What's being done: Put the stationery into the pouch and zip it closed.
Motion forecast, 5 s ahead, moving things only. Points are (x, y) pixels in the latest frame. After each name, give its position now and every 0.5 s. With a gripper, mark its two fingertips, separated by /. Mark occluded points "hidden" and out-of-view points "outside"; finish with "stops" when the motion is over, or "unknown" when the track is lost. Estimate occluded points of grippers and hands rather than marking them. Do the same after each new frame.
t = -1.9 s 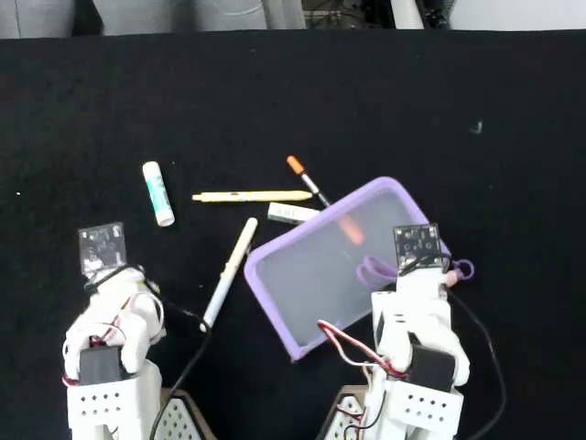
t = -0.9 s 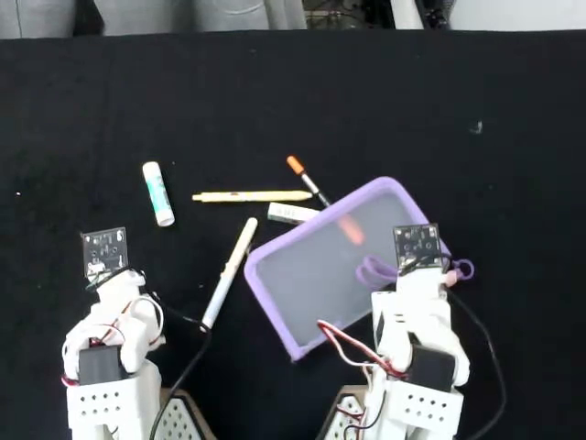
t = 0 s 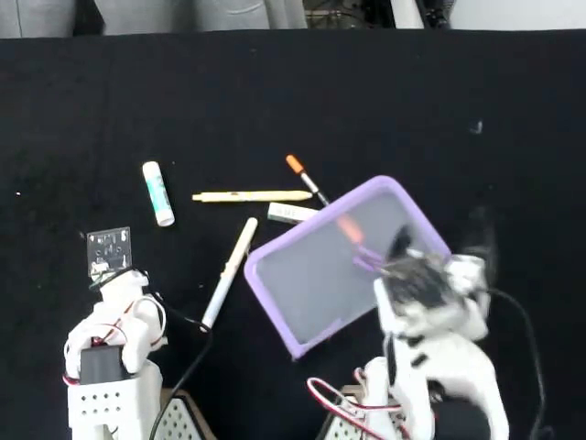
purple mesh zipper pouch: (346, 267) (346, 267) (346, 267) (346, 267) (346, 267) (346, 266) (343, 261) (335, 248) (320, 234) (306, 215) (295, 205)
left gripper: (129, 291)/(140, 291) (129, 291)/(140, 291) (129, 291)/(140, 291) (129, 291)/(140, 291) (129, 291)/(140, 291) (129, 291)/(140, 291) (129, 291)/(140, 291) (144, 283)/(158, 285) (182, 236)/(191, 238) (248, 224)/(269, 233) (286, 245)/(325, 271)
right gripper: (404, 225)/(480, 209) (363, 247)/(410, 223) (374, 261)/(409, 229) (374, 265)/(398, 242) (374, 268)/(386, 256) (377, 258)/(387, 251) (393, 219)/(402, 214) (419, 156)/(429, 151) (420, 80)/(431, 76) (377, 23)/(389, 19) (323, 12)/(335, 8)

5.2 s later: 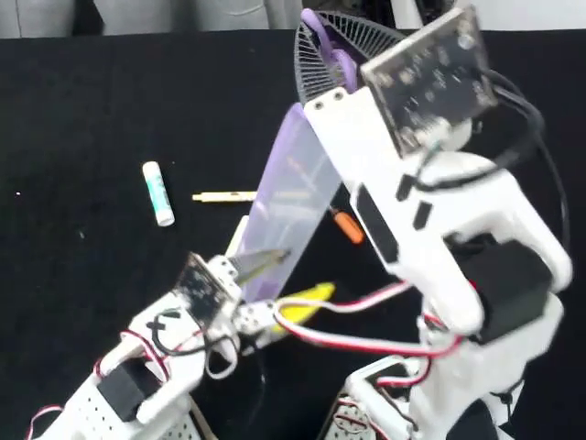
purple mesh zipper pouch: (290, 203) (279, 190) (293, 211) (295, 224) (292, 194) (281, 203) (273, 207) (277, 206) (268, 255) (282, 259) (323, 248)
left gripper: (289, 252)/(334, 286) (250, 209)/(299, 239) (247, 208)/(295, 244) (279, 240)/(316, 284) (269, 223)/(305, 259) (252, 208)/(290, 242) (238, 200)/(272, 226) (240, 216)/(249, 221) (242, 239)/(255, 252) (223, 249)/(255, 282) (190, 240)/(227, 268)
right gripper: (303, 16)/(315, 11) (296, 22)/(308, 16) (297, 26)/(309, 19) (278, 20)/(290, 15) (291, 27)/(304, 21) (290, 64)/(302, 58) (289, 100)/(301, 93) (293, 123)/(305, 116) (313, 135)/(325, 127) (332, 125)/(345, 118) (396, 172)/(407, 167)

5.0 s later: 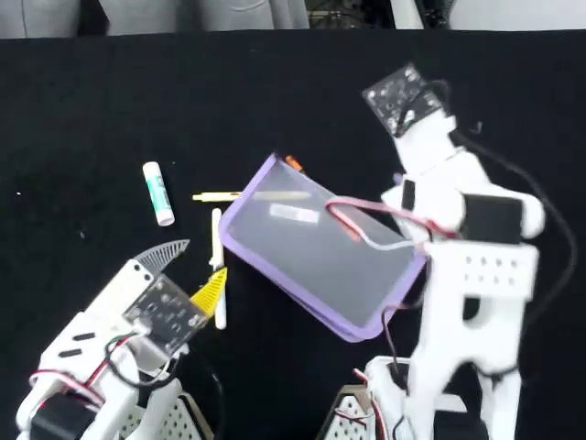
purple mesh zipper pouch: (323, 248) (323, 248) (323, 248) (323, 248) (323, 248) (323, 248) (323, 248) (323, 248) (323, 248) (321, 248) (315, 232)
left gripper: (190, 240)/(227, 268) (195, 259)/(230, 297) (203, 268)/(234, 293) (205, 269)/(236, 294) (205, 269)/(236, 294) (205, 269)/(236, 294) (205, 269)/(236, 294) (205, 269)/(236, 294) (205, 269)/(236, 294) (205, 269)/(236, 294) (212, 270)/(245, 298)
right gripper: (396, 172)/(407, 167) (393, 193)/(403, 188) (396, 191)/(418, 180) (399, 183)/(436, 169) (401, 185)/(442, 174) (403, 184)/(438, 177) (403, 193)/(428, 188) (404, 192)/(421, 188) (405, 190)/(416, 187) (408, 154)/(418, 151) (414, 71)/(424, 67)

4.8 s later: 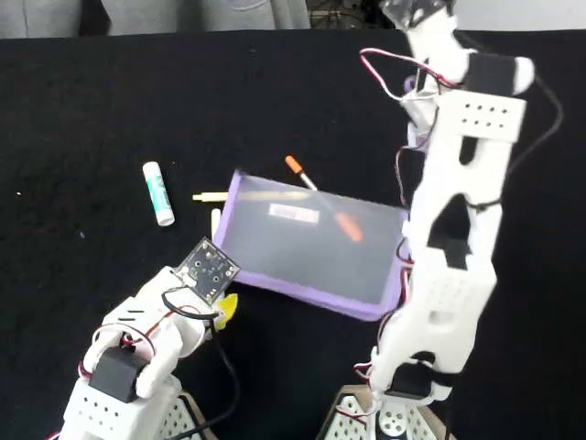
purple mesh zipper pouch: (313, 245) (318, 212) (308, 220) (298, 243) (302, 264) (321, 264) (346, 255) (339, 254) (323, 258) stops
left gripper: (205, 269)/(237, 294) (223, 272)/(256, 304) (228, 241)/(264, 272) (223, 223)/(264, 252) (211, 216)/(256, 246) (196, 210)/(244, 238) (180, 203)/(229, 228) (166, 211)/(218, 232) (168, 225)/(233, 249) (227, 232)/(294, 269) (243, 210)/(305, 237)
right gripper: (413, 92)/(423, 88) (417, 40)/(427, 36) (429, 25)/(441, 19) (386, 73)/(408, 66) (330, 132)/(354, 122) (327, 115)/(348, 107) (350, 63)/(372, 57) (334, 57)/(356, 50) (307, 73)/(329, 65) stops

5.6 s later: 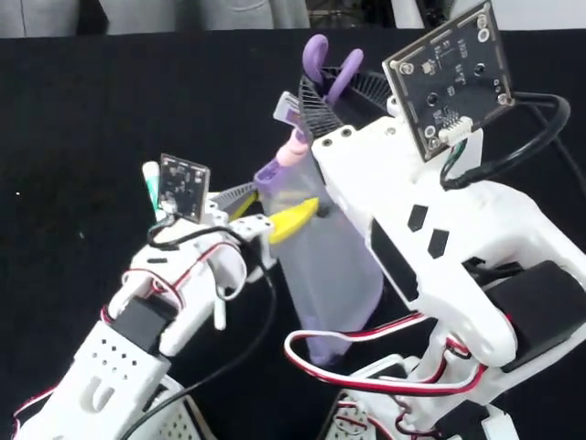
purple mesh zipper pouch: (320, 258) (309, 243) (246, 215) (230, 224) (213, 233) (205, 237) (210, 233) (214, 229) (225, 228) (228, 224) (239, 217)
left gripper: (262, 183)/(318, 199) (259, 181)/(280, 183) (221, 203)/(237, 210) (214, 213)/(230, 222) (208, 222)/(223, 234) (206, 226)/(220, 240) (209, 222)/(223, 236) (212, 218)/(226, 232) (213, 223)/(229, 237) (213, 220)/(230, 233) (208, 217)/(230, 226)
right gripper: (302, 76)/(324, 68) (302, 76)/(324, 68) (341, 54)/(363, 48) (350, 33)/(370, 29) (359, 12)/(378, 11) (360, 11)/(377, 10) (348, 38)/(362, 35) (337, 66)/(348, 60) (383, 76)/(393, 70) (404, 61)/(414, 56) (441, 43)/(452, 38)

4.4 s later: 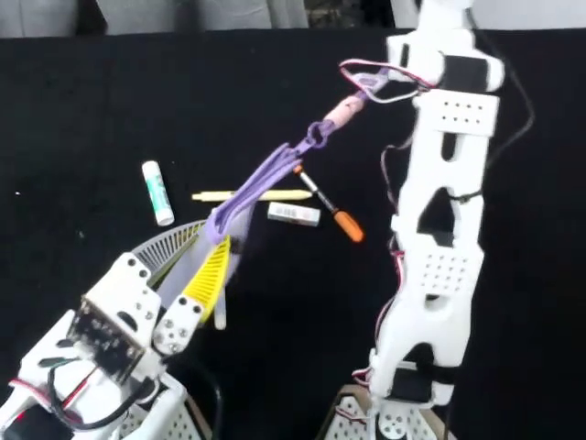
purple mesh zipper pouch: (226, 225) (234, 222) (259, 199) (283, 175) (307, 152) (340, 199) (355, 228) (356, 233) (356, 234) (356, 234) (357, 238)
left gripper: (212, 220)/(229, 234) (216, 219)/(236, 229) (175, 209)/(206, 214) (134, 200)/(176, 200) (92, 190)/(146, 185) (105, 205)/(151, 198) (109, 209)/(154, 204) (120, 208)/(167, 205) (179, 204)/(217, 196) (197, 211)/(233, 202) (208, 211)/(230, 206)
right gripper: (395, 66)/(405, 60) (441, 43)/(452, 38) outside outside outside outside (436, 0)/(453, 0) (433, 0)/(450, 0) stops

